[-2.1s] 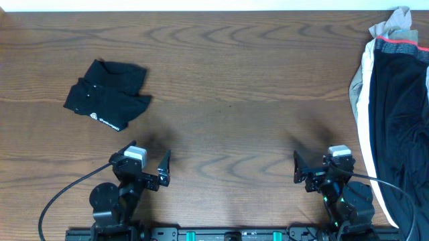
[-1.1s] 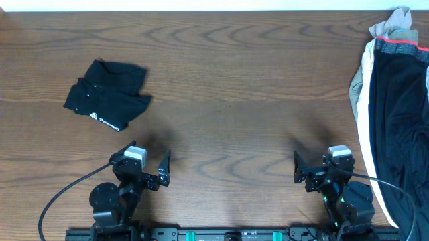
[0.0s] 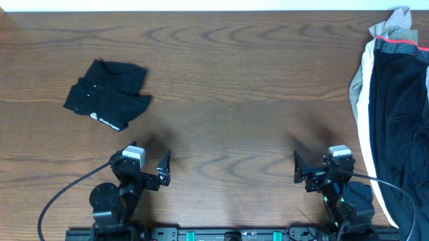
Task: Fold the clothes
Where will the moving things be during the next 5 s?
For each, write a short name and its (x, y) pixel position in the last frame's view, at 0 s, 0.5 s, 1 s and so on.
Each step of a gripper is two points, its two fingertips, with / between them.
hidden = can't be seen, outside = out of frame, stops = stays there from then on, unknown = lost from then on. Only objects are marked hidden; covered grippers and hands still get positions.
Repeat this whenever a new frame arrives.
black leggings with red-trimmed waistband: (404, 133) (404, 133) (404, 133) (404, 133) (404, 133) (404, 133) (404, 133) (394, 130) (369, 134) (326, 150) (310, 151)
robot's left gripper: (137, 144)/(169, 150) (136, 140)/(165, 141) (131, 109)/(162, 102) (129, 84)/(161, 82) (129, 86)/(162, 86) (130, 90)/(163, 89) (130, 90)/(163, 90) (130, 91)/(162, 90) (117, 90)/(153, 89) (86, 93)/(129, 90) (113, 104)/(150, 103)
robot's right gripper: (294, 153)/(328, 148) (278, 153)/(305, 139) (277, 115)/(306, 114) (281, 92)/(313, 95) (362, 61)/(389, 79) (372, 50)/(392, 63) (374, 55)/(381, 62) (374, 49)/(374, 49) (289, 50)/(289, 50) (193, 110)/(195, 109) (225, 93)/(241, 89)

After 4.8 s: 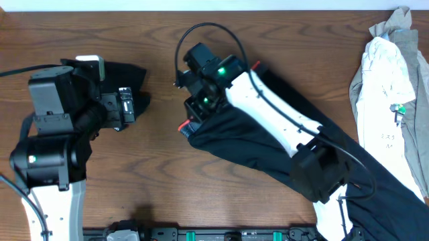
black leggings with red-trimmed waistband: (310, 151) (310, 151) (310, 151) (310, 151) (292, 155) (275, 158) (264, 150) (242, 136) stops
robot's left gripper: (89, 98)/(131, 94) (146, 115)/(178, 117) (167, 131)/(192, 132) (185, 133)/(189, 133) (152, 146)/(152, 146) (141, 148)/(142, 148) (135, 148)/(147, 148) (134, 149)/(148, 148) (130, 125)/(145, 123) (102, 94)/(134, 86) (146, 71)/(167, 72)
robot's right gripper: (192, 117)/(201, 111) (266, 79)/(286, 81) (282, 82)/(301, 86) (282, 82)/(301, 85) (282, 78)/(298, 80) (239, 97)/(239, 97) (212, 84)/(212, 84) (196, 56)/(204, 57) (283, 34)/(299, 38) (322, 61)/(351, 65) (282, 97)/(304, 101)

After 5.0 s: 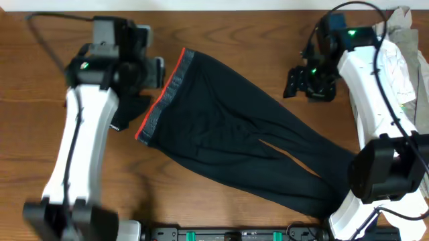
black leggings with red-trimmed waistband: (241, 136) (241, 136) (241, 136) (231, 117) (227, 114) (225, 112) (223, 104) stops
robot's left gripper: (146, 71)/(167, 72) (183, 67)/(202, 74) (185, 70)/(196, 74) (145, 63)/(148, 63) (134, 65)/(146, 63) (117, 50)/(133, 47) (120, 61)/(144, 59) (118, 90)/(150, 87) (124, 129)/(154, 125) (123, 122)/(139, 118) (124, 129)/(149, 122)
robot's right gripper: (282, 97)/(304, 101) (275, 101)/(297, 105) (275, 101)/(296, 105) (279, 105)/(306, 110) (300, 112)/(306, 113) (302, 102)/(303, 102) (325, 74)/(327, 75) (327, 62)/(344, 71) (318, 75)/(335, 83) (307, 87)/(316, 88) (291, 143)/(311, 148)

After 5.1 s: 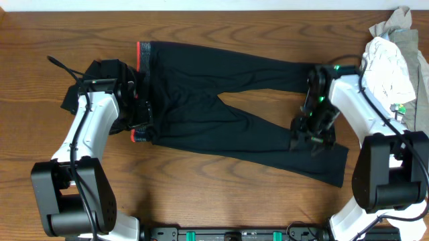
black leggings with red-trimmed waistband: (223, 103) (223, 103) (224, 102) (226, 102) (226, 102) (227, 104) (232, 106) (233, 107) (232, 112) (232, 116) (236, 114)
robot's left gripper: (124, 129)/(149, 122) (123, 129)/(150, 121) (123, 128)/(150, 121) (122, 128)/(151, 121) (122, 130)/(151, 123) (122, 132)/(151, 124) (126, 138)/(155, 130) (134, 152)/(157, 144) (147, 159)/(148, 159) (130, 162)/(131, 162) (114, 168)/(115, 167)
robot's right gripper: (289, 151)/(310, 158) (288, 176)/(306, 185) (308, 168)/(324, 180) (326, 163)/(344, 179) (330, 167)/(338, 175) (344, 178)/(344, 178) (373, 168)/(373, 168) (376, 169)/(376, 169) (376, 169)/(376, 169) (382, 163)/(382, 163) (389, 153)/(389, 153)

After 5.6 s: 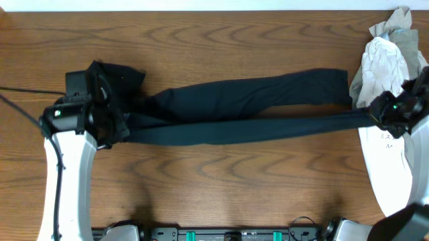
black leggings with red-trimmed waistband: (240, 110) (239, 109) (239, 108) (238, 107) (238, 106) (234, 106) stops
robot's left gripper: (114, 136)/(116, 135) (125, 116)/(128, 115) (130, 101)/(137, 98) (129, 100)/(130, 99) (119, 98)/(131, 94) (111, 113)/(135, 105) (107, 118)/(134, 109) stops
robot's right gripper: (369, 113)/(369, 113) (356, 95)/(356, 95) (339, 75)/(340, 76) (345, 65)/(345, 65) (345, 55)/(350, 66) (333, 85)/(344, 99) (344, 91)/(358, 104) (335, 85)/(345, 97) (347, 93)/(356, 103) (381, 107)/(384, 112) (405, 125)/(407, 129)

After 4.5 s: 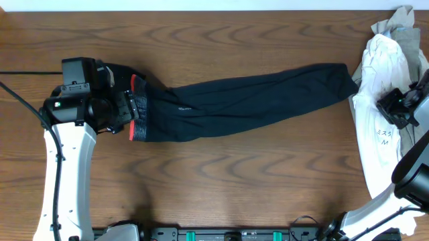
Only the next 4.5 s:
black leggings with red-trimmed waistband: (232, 105) (232, 105) (232, 105) (232, 105) (232, 105) (232, 105) (242, 103) (253, 101) (237, 104) (227, 106)
white printed T-shirt: (387, 127) (395, 130) stops
robot's right gripper: (381, 107)/(384, 112) (405, 125)/(407, 129) (355, 65)/(368, 75) (343, 63)/(361, 72) (337, 75)/(354, 84) (334, 84)/(338, 86) (350, 74)/(350, 74) (374, 70)/(374, 70) (309, 69)/(309, 69) (247, 101)/(247, 101)

